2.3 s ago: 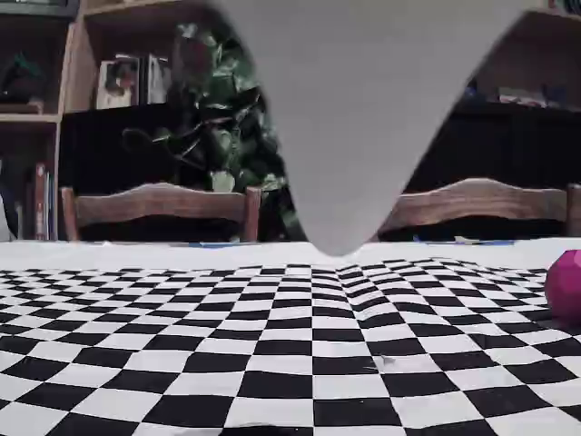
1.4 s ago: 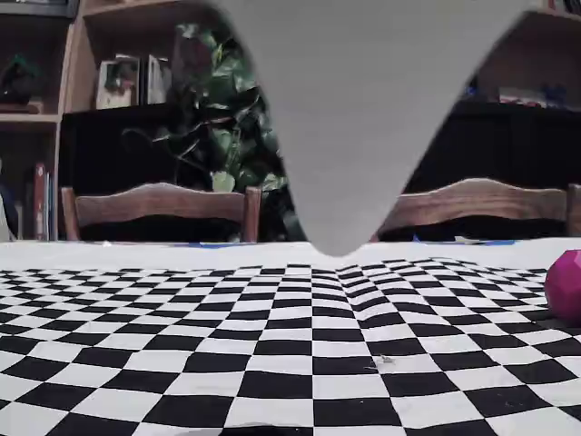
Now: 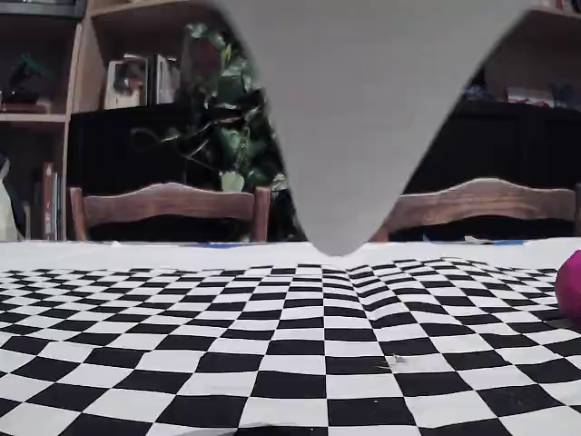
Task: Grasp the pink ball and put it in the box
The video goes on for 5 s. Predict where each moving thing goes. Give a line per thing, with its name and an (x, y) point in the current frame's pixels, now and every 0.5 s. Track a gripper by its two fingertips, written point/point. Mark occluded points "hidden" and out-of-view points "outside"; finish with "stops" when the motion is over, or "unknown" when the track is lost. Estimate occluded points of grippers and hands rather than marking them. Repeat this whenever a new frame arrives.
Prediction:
pink faceted ball: (579, 287) (579, 287) (579, 287) (579, 287) (579, 287) (579, 287) (579, 287) (577, 287) (557, 287) (537, 288) (486, 289)

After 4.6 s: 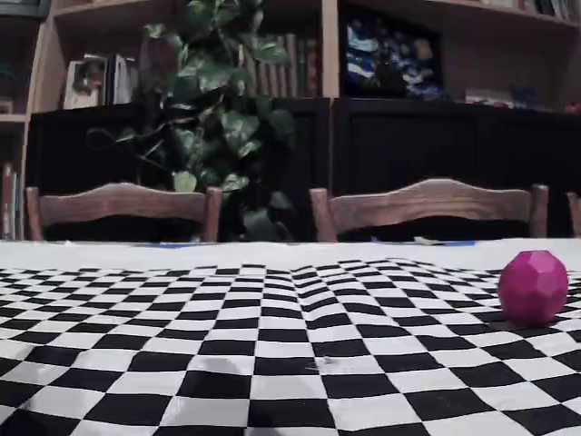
pink faceted ball: (533, 288) (474, 289) (408, 291) (349, 292) (326, 292) (303, 292) (285, 292) stops
white robot gripper: outside outside outside outside outside outside outside (158, 47)/(357, 43) (162, 71)/(355, 69) (167, 95)/(354, 96) (171, 121)/(353, 124)

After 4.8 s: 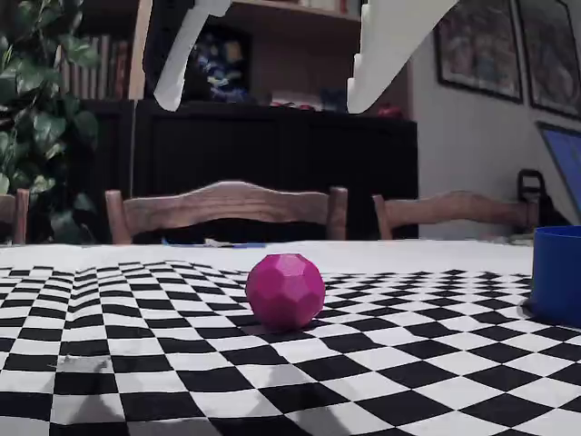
pink faceted ball: (285, 292) (274, 292) (263, 292) (259, 292) (266, 292) (277, 292) (276, 291) (272, 291) stops
white robot gripper: (170, 109)/(353, 112) (174, 138)/(353, 142) (178, 167)/(352, 172) (182, 184)/(351, 190) (187, 200)/(350, 206) (192, 221)/(349, 227) (197, 236)/(348, 241) (202, 249)/(346, 254) (205, 260)/(346, 265) (207, 270)/(345, 274) (210, 276)/(344, 282)

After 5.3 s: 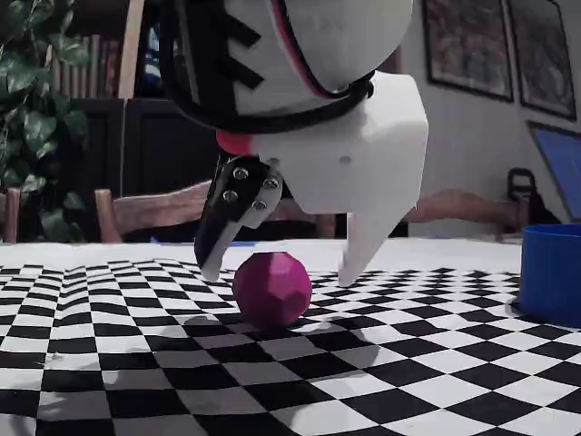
pink faceted ball: (271, 291) (271, 291) (271, 291) (277, 291) (281, 291) (281, 291) (281, 291) (294, 288) (308, 285) (306, 207) (305, 140)
white robot gripper: (212, 280)/(343, 286) (212, 294)/(344, 300) (212, 308)/(345, 313) (213, 303)/(343, 309) (213, 301)/(342, 307) (213, 308)/(342, 314) (213, 315)/(343, 322) (238, 317)/(345, 321) (263, 319)/(346, 320) (262, 244)/(346, 244) (260, 180)/(347, 178)

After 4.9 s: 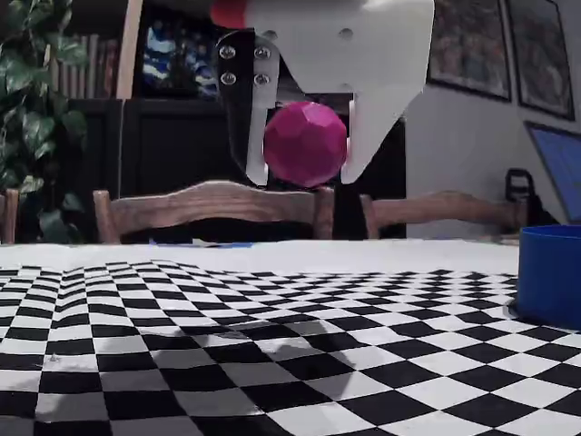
pink faceted ball: (305, 144) (305, 123) (304, 101) (304, 79) (304, 73) (304, 78) (305, 99) (305, 118) (306, 135) (306, 154) (307, 176)
white robot gripper: (261, 184)/(347, 183) (260, 163)/(346, 162) (259, 142)/(346, 141) (258, 121)/(346, 120) (257, 116)/(346, 115) (257, 121)/(346, 120) (259, 141)/(345, 140) (262, 157)/(343, 155) (264, 171)/(341, 169) (266, 187)/(339, 185) (268, 206)/(338, 204)

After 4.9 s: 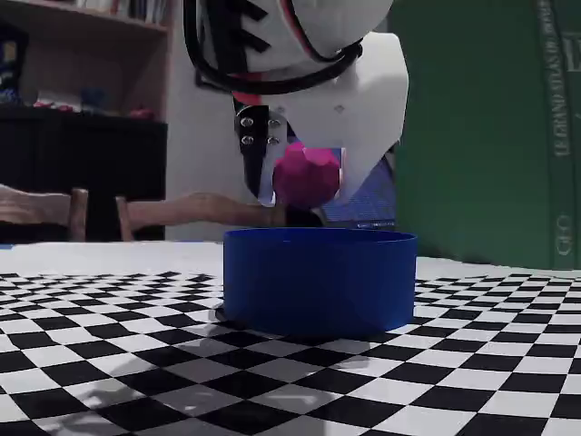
pink faceted ball: (307, 175) (307, 181) (307, 187) hidden hidden hidden hidden hidden hidden hidden hidden
white robot gripper: (268, 205)/(338, 203) (268, 211)/(337, 208) (268, 216)/(337, 213) (239, 214)/(337, 214) (210, 211)/(337, 214) (243, 141)/(334, 148) (316, 27)/(330, 36) outside outside outside (333, 168)/(340, 171)

